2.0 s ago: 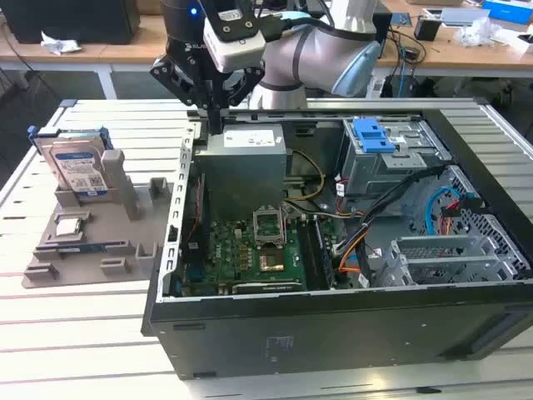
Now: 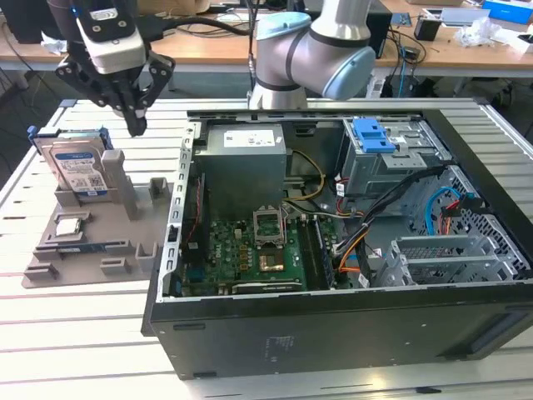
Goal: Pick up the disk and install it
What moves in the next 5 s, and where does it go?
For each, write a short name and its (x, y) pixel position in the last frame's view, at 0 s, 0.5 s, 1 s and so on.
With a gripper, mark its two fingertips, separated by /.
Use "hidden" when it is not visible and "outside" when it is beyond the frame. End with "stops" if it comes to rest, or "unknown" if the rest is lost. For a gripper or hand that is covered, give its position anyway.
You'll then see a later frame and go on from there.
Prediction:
black two-finger gripper: (134, 135)/(141, 134) (119, 135)/(125, 135) (103, 136)/(110, 135) (88, 136)/(95, 135) (72, 136)/(79, 135) (54, 137)/(61, 136) (35, 137)/(42, 136) (14, 137)/(20, 136) outside outside outside

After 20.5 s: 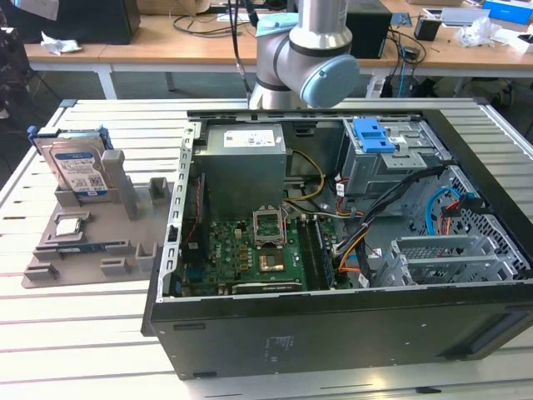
black two-finger gripper: (12, 130)/(29, 111) (22, 133)/(38, 114) (31, 136)/(47, 117) (39, 140)/(53, 121) (44, 145)/(58, 126) (48, 151)/(62, 132) (52, 157)/(65, 137) (55, 162)/(67, 143) (56, 164)/(68, 145) (56, 164)/(68, 146) (58, 162)/(66, 149)

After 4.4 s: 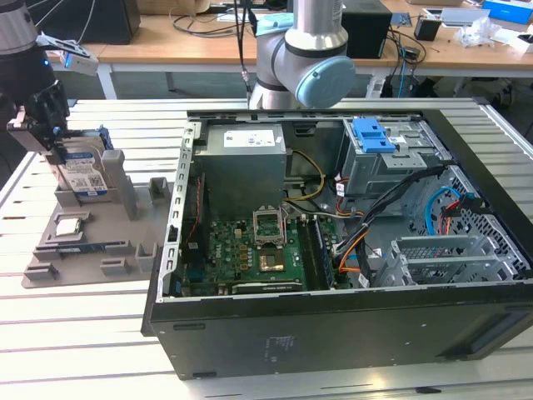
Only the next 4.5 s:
hard disk in blue caddy: (77, 164) (77, 164) (77, 163) (77, 163) (77, 163) (77, 163) (75, 160) (72, 152) (69, 145) (67, 140)
black two-finger gripper: (56, 164)/(68, 145) (58, 163)/(67, 149) (59, 162)/(66, 151) (59, 162)/(66, 151) (59, 162)/(66, 151) (59, 162)/(66, 151) (57, 159)/(64, 148) (52, 151)/(59, 140) (48, 142)/(55, 131) (45, 137)/(52, 126)

